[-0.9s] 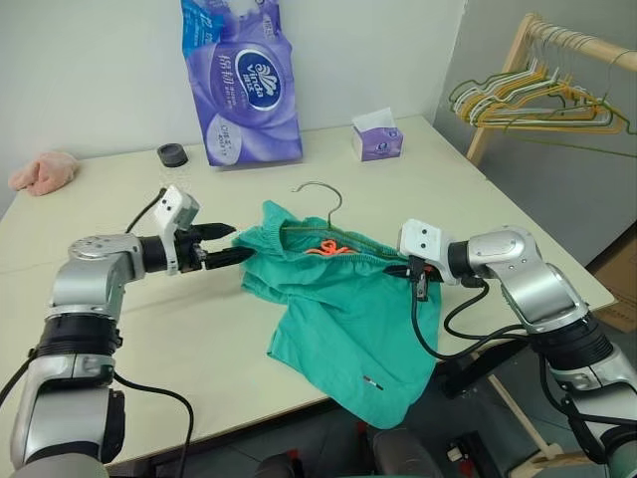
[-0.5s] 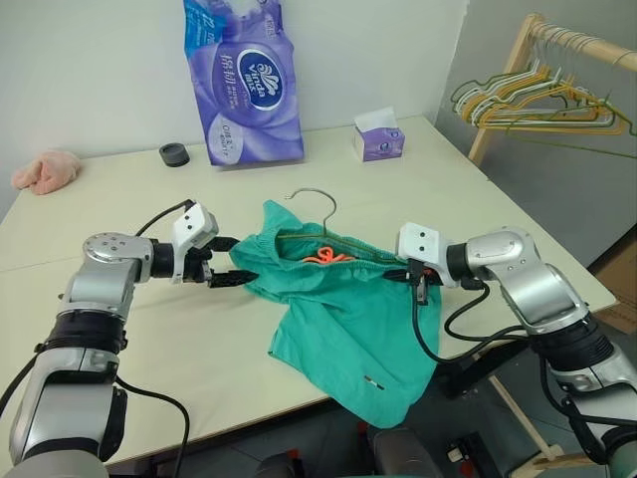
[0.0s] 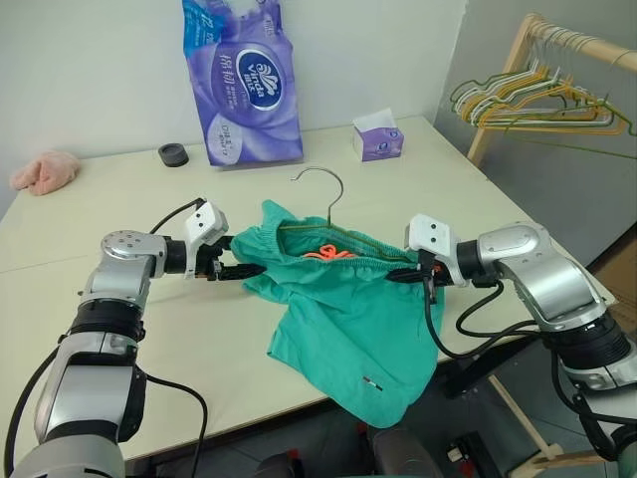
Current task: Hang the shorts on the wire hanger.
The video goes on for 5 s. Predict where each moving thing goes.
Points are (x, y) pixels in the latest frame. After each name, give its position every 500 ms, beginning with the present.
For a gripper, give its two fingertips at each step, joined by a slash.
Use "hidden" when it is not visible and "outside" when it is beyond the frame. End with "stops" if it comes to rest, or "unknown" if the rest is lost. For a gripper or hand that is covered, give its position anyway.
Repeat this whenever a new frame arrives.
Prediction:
teal shorts: (344, 307) (346, 307) (346, 307) (364, 305) (407, 299) (449, 292) (527, 257) (591, 218) stops
green wire hanger: (329, 240) (335, 240) (342, 239) (372, 236) (441, 228) (510, 220) hidden hidden hidden hidden hidden
left gripper: (248, 242)/(267, 269) (250, 238)/(250, 245) (251, 239)/(249, 246) (270, 235)/(270, 248) (314, 224)/(317, 250) (358, 212)/(364, 253) (418, 186)/(428, 238) (468, 162)/(482, 219) (504, 142)/(517, 207) (533, 137)/(547, 196) (533, 140)/(545, 197)
right gripper: (384, 277)/(386, 274) (392, 278)/(394, 274) (396, 282)/(398, 278) (417, 285)/(420, 281) (465, 288)/(468, 285) (514, 291)/(517, 288) outside outside outside outside outside

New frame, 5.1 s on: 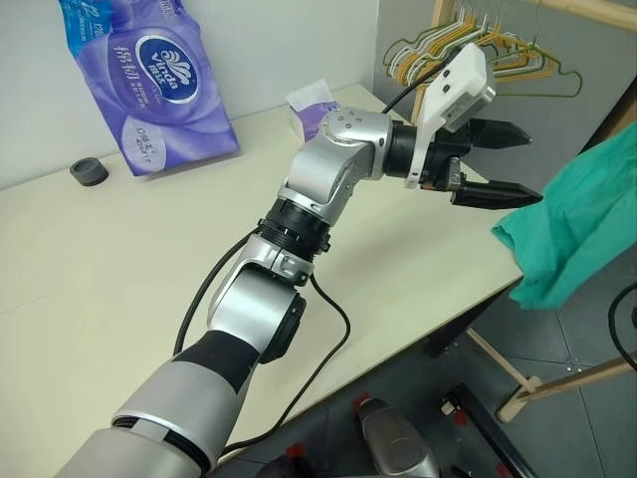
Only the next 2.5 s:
teal shorts: (592, 214) (593, 211) (593, 217) (612, 254) (629, 344) (633, 363)
left gripper: (532, 140)/(543, 198) (523, 142)/(533, 200) (446, 127)/(470, 175) (192, 200)/(258, 197) (117, 268)/(178, 264) (118, 264)/(180, 259)
right gripper: outside outside (555, 53)/(631, 28) (401, 216)/(438, 196) (341, 228)/(373, 211) (336, 228)/(367, 209)

